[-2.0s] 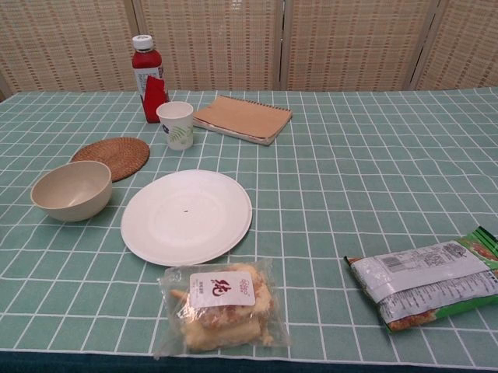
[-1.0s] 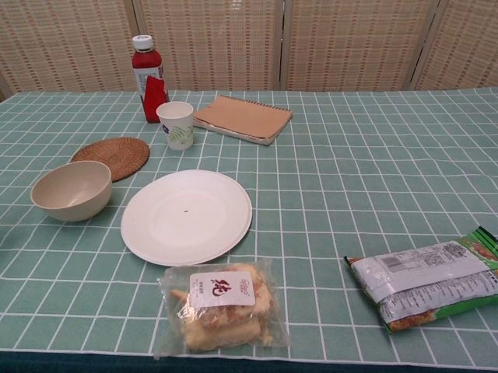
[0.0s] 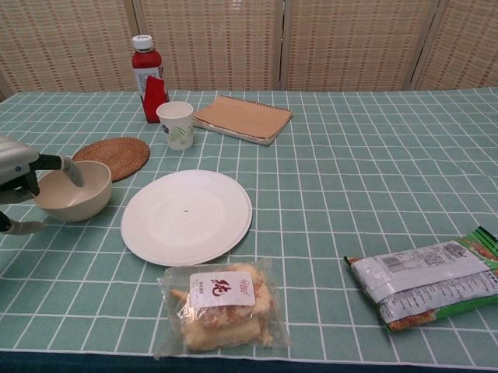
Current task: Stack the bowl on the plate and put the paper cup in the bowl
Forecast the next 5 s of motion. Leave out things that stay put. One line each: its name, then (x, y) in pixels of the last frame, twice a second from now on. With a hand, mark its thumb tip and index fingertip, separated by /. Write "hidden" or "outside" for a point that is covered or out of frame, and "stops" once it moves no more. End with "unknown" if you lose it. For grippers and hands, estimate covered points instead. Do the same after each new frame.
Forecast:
beige bowl: (72, 191) (73, 190) (84, 184) (106, 171) (153, 169) (184, 194) (181, 200) stops
silver robot hand: (44, 226)/(81, 185) (63, 218)/(84, 191) (70, 205)/(75, 194) (80, 191)/(84, 184) (120, 189)/(123, 184) (149, 212)/(158, 205) (133, 209)/(165, 180) (104, 156)/(146, 109) (128, 121)/(159, 80) (169, 121)/(195, 76) (178, 124)/(201, 84)

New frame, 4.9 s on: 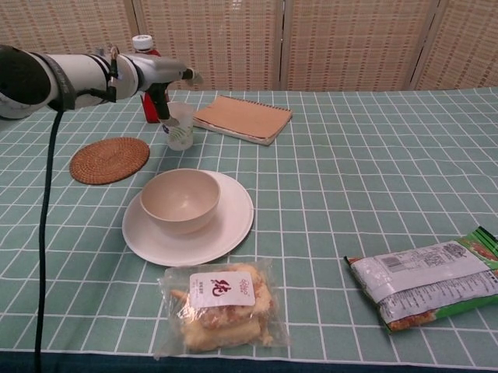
white paper cup with leaf print: (177, 125) (177, 125) (176, 126) (175, 128) (171, 127) (160, 125) (164, 136) (172, 160) (175, 187) (180, 192) (180, 192)
silver robot hand: (178, 124)/(202, 82) (176, 129)/(197, 95) (177, 133)/(194, 106) (179, 134)/(192, 111) (172, 131)/(188, 111) (157, 131)/(181, 112) (159, 143)/(189, 122) (166, 169)/(199, 148) (163, 192)/(204, 162) (153, 183)/(210, 131) outside

